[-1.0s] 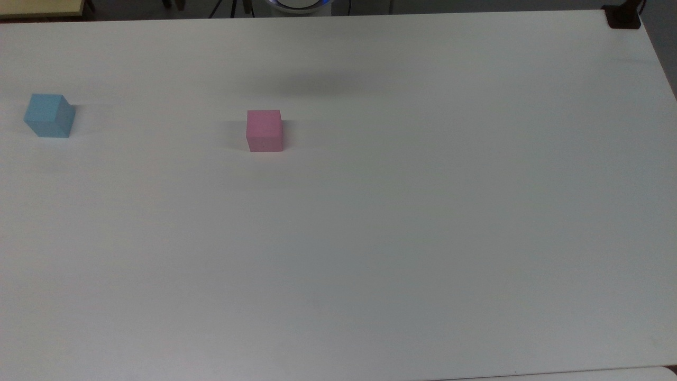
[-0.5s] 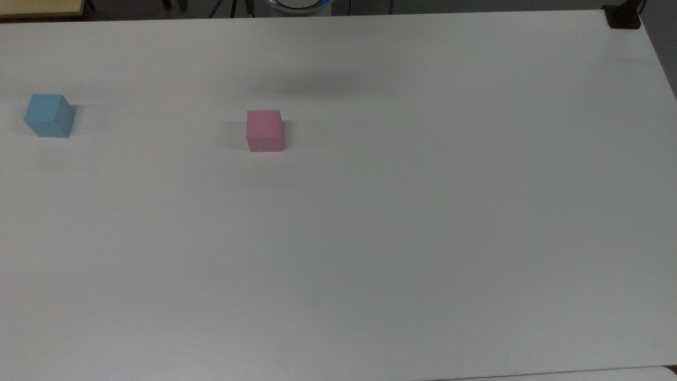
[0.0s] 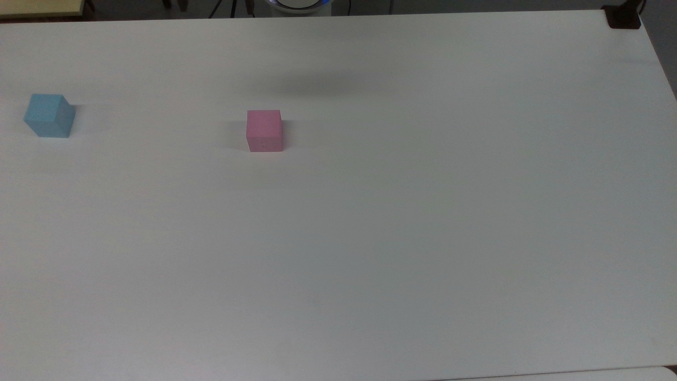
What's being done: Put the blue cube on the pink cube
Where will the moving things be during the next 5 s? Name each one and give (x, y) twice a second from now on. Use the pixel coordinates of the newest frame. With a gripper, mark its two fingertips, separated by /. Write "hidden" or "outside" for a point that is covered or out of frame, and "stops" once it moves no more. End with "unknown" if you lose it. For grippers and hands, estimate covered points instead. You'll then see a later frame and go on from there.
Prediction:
blue cube: (50, 115) (50, 115) (50, 115) (50, 115) (50, 115) (50, 115) (50, 115) (50, 115) (45, 120) (135, 89) (224, 103)
black robot gripper: (184, 11)/(251, 14) (176, 10)/(243, 12) (132, 7)/(198, 6) (45, 11)/(107, 8) (27, 56)/(81, 61) (20, 76)/(71, 85) (18, 92)/(66, 104) (28, 108)/(72, 122) (23, 113)/(61, 129) (111, 84)/(153, 97) (202, 101)/(242, 111)

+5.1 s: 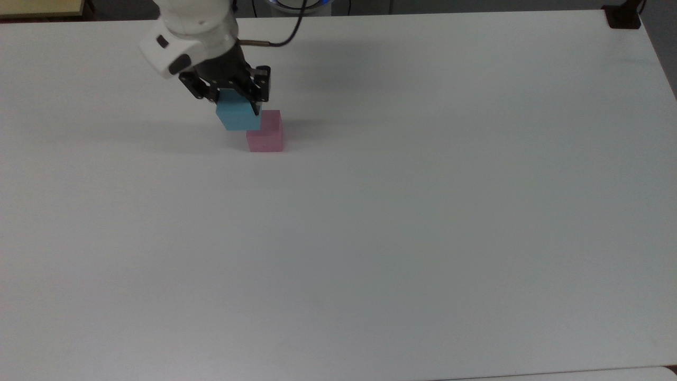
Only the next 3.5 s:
blue cube: (239, 107) (254, 111) (254, 108) stops
black robot gripper: (218, 106)/(257, 114) (236, 112)/(271, 119) (233, 111)/(272, 115) (223, 104)/(275, 111) (199, 69)/(257, 80) (177, 9)/(241, 20) (169, 8)/(233, 17) (168, 8)/(232, 17)

